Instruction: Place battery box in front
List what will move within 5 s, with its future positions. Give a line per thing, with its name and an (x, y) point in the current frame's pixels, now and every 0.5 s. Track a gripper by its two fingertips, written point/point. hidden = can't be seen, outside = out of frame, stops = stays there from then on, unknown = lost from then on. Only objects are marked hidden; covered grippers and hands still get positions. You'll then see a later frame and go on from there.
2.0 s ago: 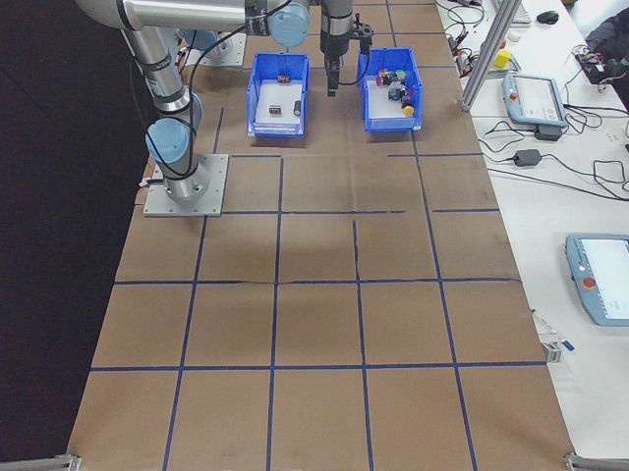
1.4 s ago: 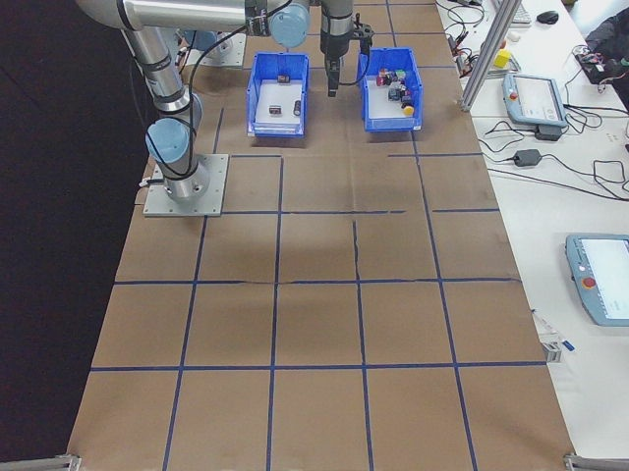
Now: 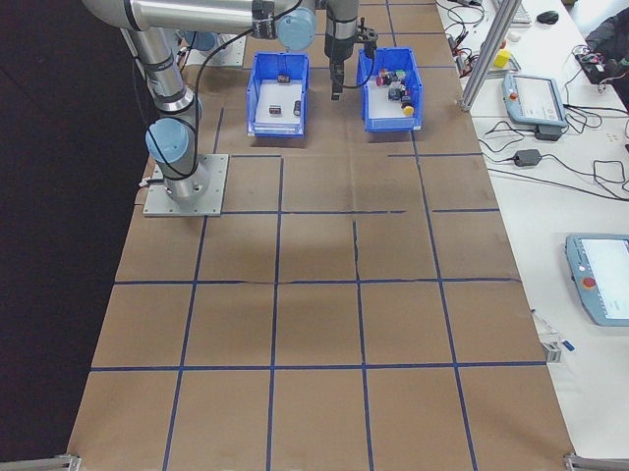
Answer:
blue bin with batteries: (278, 94) (278, 94) (278, 94) (278, 94) (278, 94) (278, 94) (278, 94) (280, 93) (285, 89) (291, 84) (301, 77)
blue bin with colored push buttons: (390, 89) (390, 89) (390, 89) (390, 89) (390, 89) (390, 89) (390, 89) (392, 90) (401, 91) (409, 93) (418, 101)
right gripper: (336, 93)/(336, 100) (344, 87)/(355, 94) (351, 80)/(374, 88) (352, 72)/(381, 76) (348, 66)/(377, 65) (347, 66)/(375, 63) (349, 75)/(373, 71) (354, 84)/(373, 81) (364, 81)/(378, 79) (374, 78)/(383, 77) (384, 81)/(389, 81)
left gripper: outside outside outside outside (207, 50)/(232, 49) (227, 53)/(253, 52) (238, 65)/(263, 64) (245, 76)/(267, 75) (252, 72)/(268, 72) (259, 69)/(269, 69) (271, 61)/(276, 61)

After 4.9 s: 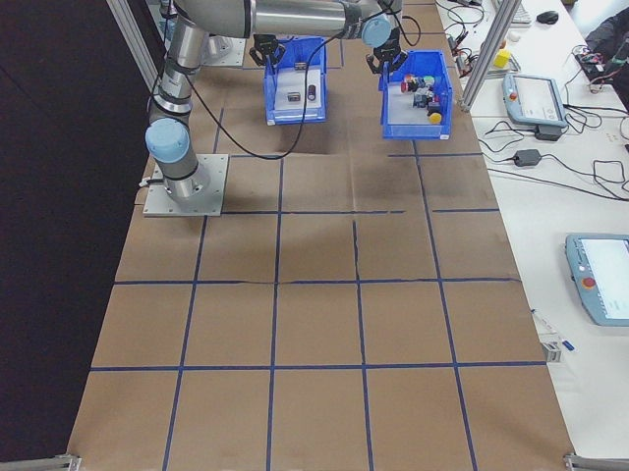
blue bin with batteries: (296, 80) (324, 64) (353, 71) (378, 80) (384, 86) (390, 91) stops
blue bin with colored push buttons: (416, 94) (427, 129) (418, 149) (406, 164) (391, 163) (376, 163) (359, 162) (339, 158) (319, 150) (312, 135) (304, 118)
right gripper: (382, 76)/(387, 76) (393, 107)/(398, 107) (384, 126)/(389, 126) (371, 139)/(376, 139) (356, 139)/(361, 139) (341, 139)/(346, 139) (325, 139)/(330, 139) (307, 133)/(313, 133) (290, 124)/(295, 124) (283, 111)/(288, 111) (275, 97)/(280, 97)
left gripper: (265, 67)/(270, 67) (293, 39)/(298, 39) (323, 45)/(328, 45) (349, 56)/(354, 56) (354, 64)/(359, 64) (360, 72)/(365, 72) (355, 62)/(369, 65) (344, 35)/(364, 43) (335, 8)/(353, 20) outside outside

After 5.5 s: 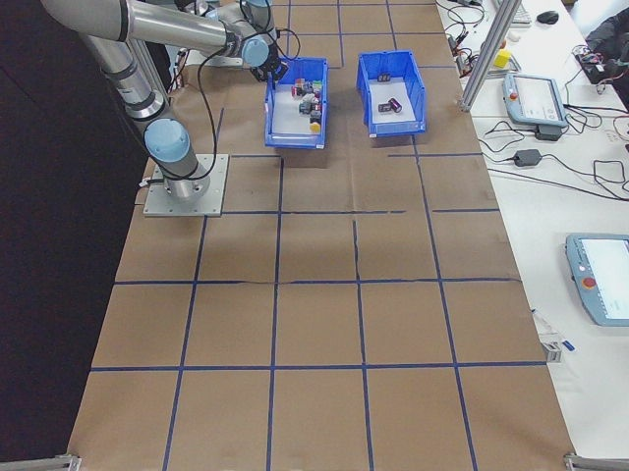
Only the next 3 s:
right gripper: (267, 83)/(272, 83) (267, 85)/(272, 85) (266, 85)/(276, 85) (268, 85)/(290, 83) (292, 86)/(306, 87) (315, 87)/(323, 91) (336, 87)/(337, 94)

